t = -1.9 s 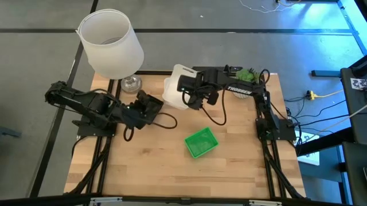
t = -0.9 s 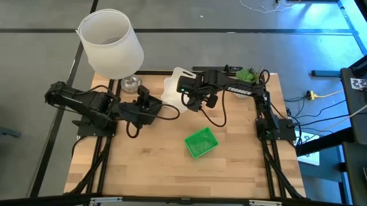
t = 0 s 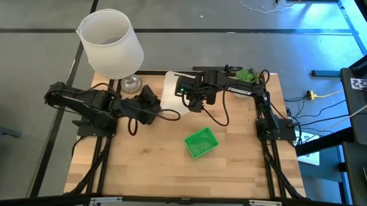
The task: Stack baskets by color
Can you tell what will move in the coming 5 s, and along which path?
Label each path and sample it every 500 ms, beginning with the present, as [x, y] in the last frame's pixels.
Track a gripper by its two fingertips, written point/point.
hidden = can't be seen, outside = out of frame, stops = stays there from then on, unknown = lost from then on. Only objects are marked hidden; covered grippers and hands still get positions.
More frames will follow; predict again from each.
white plastic basket: [178, 94] [178, 98] [178, 111] [179, 113] [179, 114] [179, 114] [179, 115] [179, 114] [178, 114] [176, 116] [174, 118]
robot's left gripper: [158, 97]/[156, 99] [160, 100]/[158, 102] [161, 109]/[159, 111] [166, 117]/[163, 119] [166, 118]/[163, 120] [168, 118]/[165, 120] [167, 119]/[167, 119] [167, 120]/[167, 120] [166, 120]/[166, 120] [165, 124]/[165, 124] [160, 127]/[160, 127]
robot's right gripper: [191, 98]/[191, 98] [189, 99]/[189, 99] [191, 109]/[191, 109] [191, 112]/[191, 112] [191, 112]/[191, 112] [191, 112]/[191, 112] [191, 112]/[190, 112] [190, 115]/[187, 115] [191, 111]/[188, 111] [191, 116]/[188, 116] [190, 119]/[187, 118]

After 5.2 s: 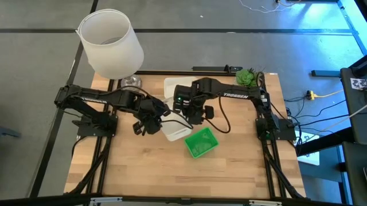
white plastic basket: [173, 119] [170, 116] [170, 107] [177, 90] [180, 84] [178, 83] [176, 82] [175, 83] [173, 85] stops
stack of white baskets: [181, 91] [181, 91] [181, 91] [181, 91] [180, 91] [179, 89] [177, 89] [175, 89] stops
robot's left gripper: [158, 129]/[158, 129] [154, 131]/[154, 131] [157, 120]/[157, 120] [177, 100]/[177, 100] [182, 96]/[182, 96] [181, 98]/[181, 98] [179, 90]/[179, 90] [177, 93]/[177, 93] [175, 95]/[175, 95] [175, 92]/[175, 95] [187, 80]/[187, 83]
robot's right gripper: [191, 119]/[187, 118] [190, 115]/[186, 115] [199, 111]/[196, 109] [207, 104]/[204, 102] stops

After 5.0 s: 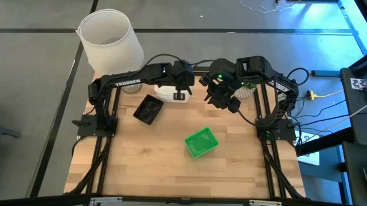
robot's left gripper: [187, 80]/[187, 83] [190, 81]/[190, 84] [190, 84]/[190, 87] [176, 85]/[175, 89] [148, 92]/[148, 93] [125, 98]/[125, 98] [117, 101]/[117, 101] [111, 98]/[111, 98] [112, 98]/[112, 98] [128, 106]/[128, 106] [143, 115]/[143, 115]
robot's right gripper: [208, 103]/[205, 101] [208, 104]/[205, 101] [208, 104]/[205, 101] [225, 109]/[222, 105] [224, 99]/[224, 99] [242, 103]/[242, 103] [248, 107]/[248, 107] [259, 106]/[259, 106] [263, 106]/[263, 106] [246, 106]/[246, 106] [234, 114]/[234, 114]

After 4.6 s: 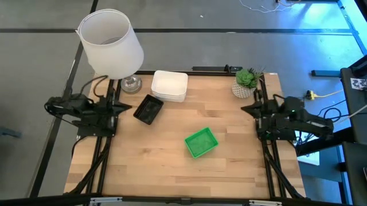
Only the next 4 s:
robot's left gripper: [131, 107]/[131, 107] [145, 116]/[145, 116] [145, 122]/[145, 122] stops
robot's right gripper: [242, 108]/[242, 108] [233, 115]/[233, 115] [230, 119]/[230, 119] stops

